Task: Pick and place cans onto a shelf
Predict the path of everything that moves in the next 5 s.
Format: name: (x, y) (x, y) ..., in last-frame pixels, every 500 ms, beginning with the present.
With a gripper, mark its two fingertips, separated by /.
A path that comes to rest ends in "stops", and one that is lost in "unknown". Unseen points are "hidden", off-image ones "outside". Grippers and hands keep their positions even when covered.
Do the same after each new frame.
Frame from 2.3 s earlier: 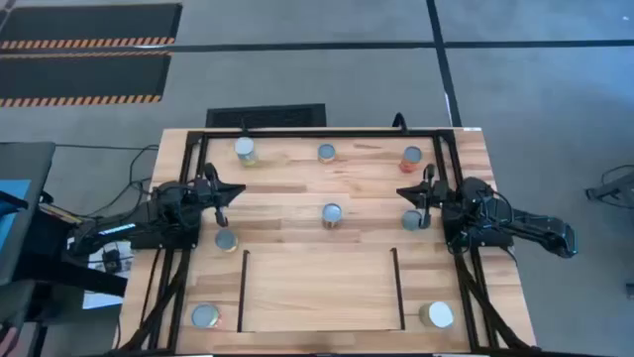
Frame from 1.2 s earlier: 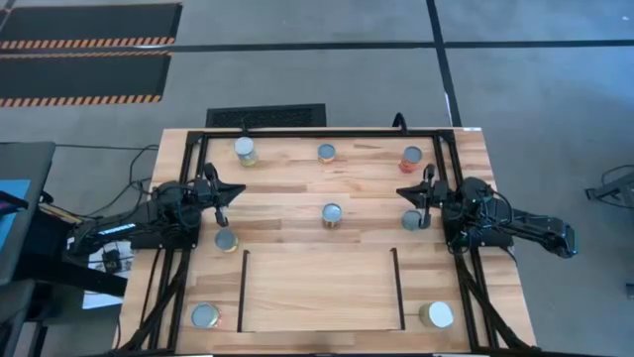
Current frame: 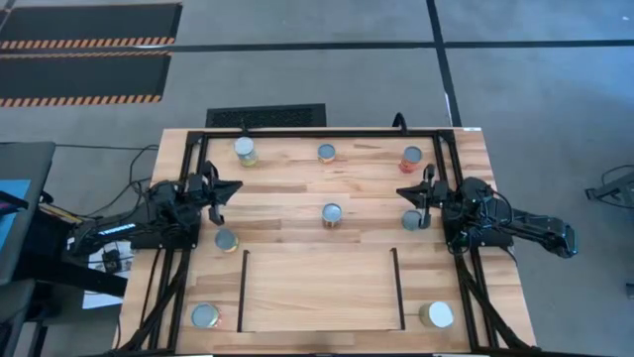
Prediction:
robot's left gripper: (243, 185)/(243, 185) (248, 188)/(248, 188) (257, 179)/(257, 179) (236, 198)/(236, 198) (228, 226)/(228, 226) (220, 243)/(220, 243) (224, 250)/(224, 250) (225, 242)/(226, 250) (225, 241)/(227, 250) (224, 239)/(226, 249) (219, 239)/(219, 239)

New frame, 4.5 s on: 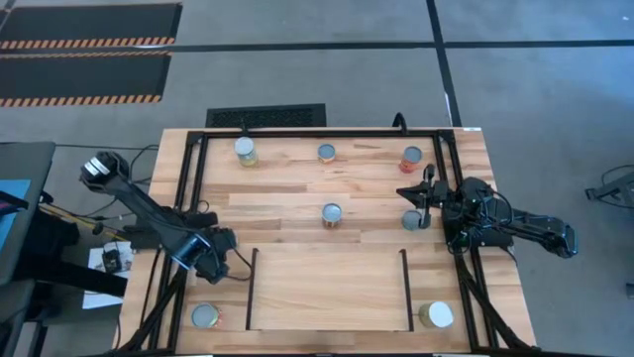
green-labelled can: (227, 241) (220, 234) (250, 204) (290, 236) (311, 258) (312, 262) stops
robot's left gripper: (224, 239)/(226, 249) (219, 239)/(219, 239) (240, 205)/(240, 205) (290, 250)/(290, 250) (308, 269)/(308, 269) (305, 275)/(305, 275) (309, 271)/(307, 274) (311, 275)/(308, 280) (313, 273)/(311, 278) (294, 263)/(294, 264) (266, 227)/(266, 228)

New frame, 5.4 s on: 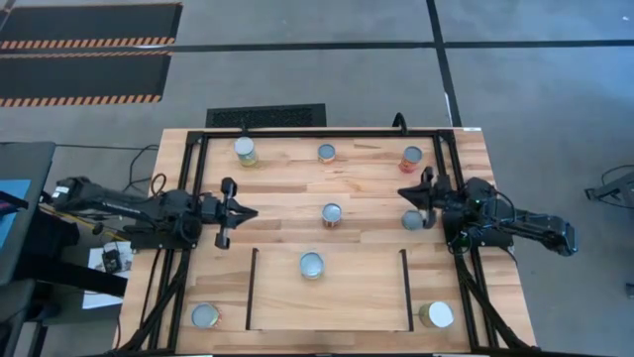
white-lidded jar: (436, 314) (436, 314) (436, 314) (436, 314) (436, 314) (436, 314) (436, 314) (436, 314) (435, 314) (439, 305) (437, 271)
robot's right gripper: (398, 192)/(398, 190) (411, 204)/(411, 203) (418, 230)/(418, 230) (441, 270)/(441, 270) (451, 301)/(454, 295) (441, 307)/(444, 296) (438, 305)/(440, 295) (436, 305)/(436, 297) (434, 308)/(434, 301) (437, 303)/(437, 302) (445, 263)/(446, 263)

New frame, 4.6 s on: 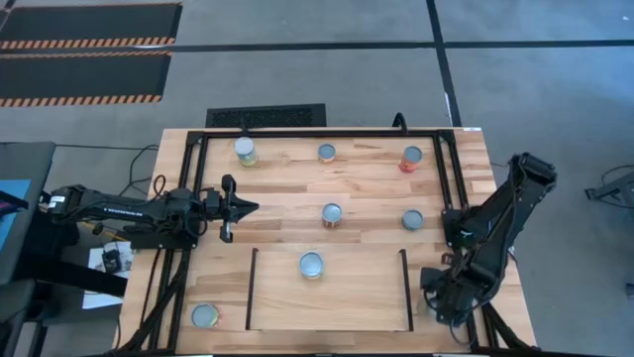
white-lidded jar: (440, 302) (436, 263) (416, 241) (385, 230) (360, 243) (346, 267) stops
robot's right gripper: (441, 298)/(441, 297) (445, 252)/(445, 252) (434, 208)/(434, 208) (392, 185)/(392, 185) (368, 229)/(368, 229) (353, 251)/(353, 251) (349, 255)/(350, 250) (357, 248)/(357, 243) (374, 237)/(373, 236) (390, 193)/(390, 193) (404, 169)/(408, 164)

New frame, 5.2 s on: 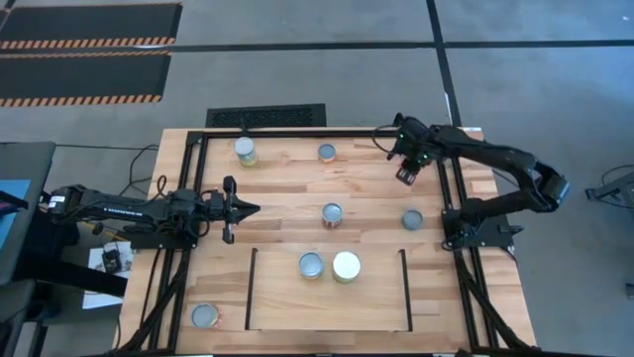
red-labelled can: (410, 160) (410, 160) (410, 165) (401, 196) (389, 232) (379, 262) stops
robot's left gripper: (260, 208)/(260, 209) (260, 208)/(260, 209) (260, 208)/(260, 209) (260, 207)/(260, 208) (260, 207)/(260, 207) (260, 207)/(260, 208) (260, 207)/(260, 207) (260, 207)/(260, 208) (261, 207)/(261, 208) (260, 207)/(260, 208) (263, 193)/(263, 193)
robot's right gripper: (406, 165)/(411, 157) (408, 161)/(412, 155) (411, 168)/(412, 167) (407, 194)/(407, 194) (401, 252)/(401, 251) (385, 272)/(385, 271) (386, 277)/(385, 272) (384, 280)/(382, 270) (380, 272)/(379, 269) (376, 235)/(376, 235) (368, 204)/(368, 204)

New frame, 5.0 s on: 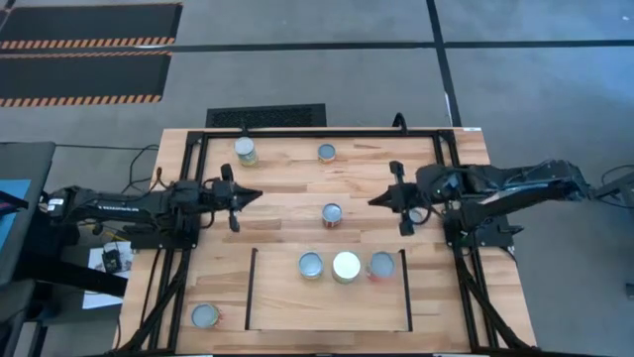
robot's left gripper: (263, 193)/(263, 193) (286, 169)/(286, 169) (311, 164)/(311, 164) (319, 160)/(319, 164) (318, 155)/(318, 162) (319, 155)/(318, 162) (325, 164)/(325, 165) (316, 175)/(316, 175) (297, 177)/(297, 178) stops
robot's right gripper: (368, 204)/(368, 204) (366, 193)/(366, 192) (367, 194)/(367, 194) (367, 196)/(366, 195) (367, 196)/(366, 195) (367, 195)/(366, 195) (372, 197)/(372, 196) (383, 203)/(383, 202) (369, 170)/(369, 170) (352, 157)/(352, 157) (334, 149)/(334, 149)

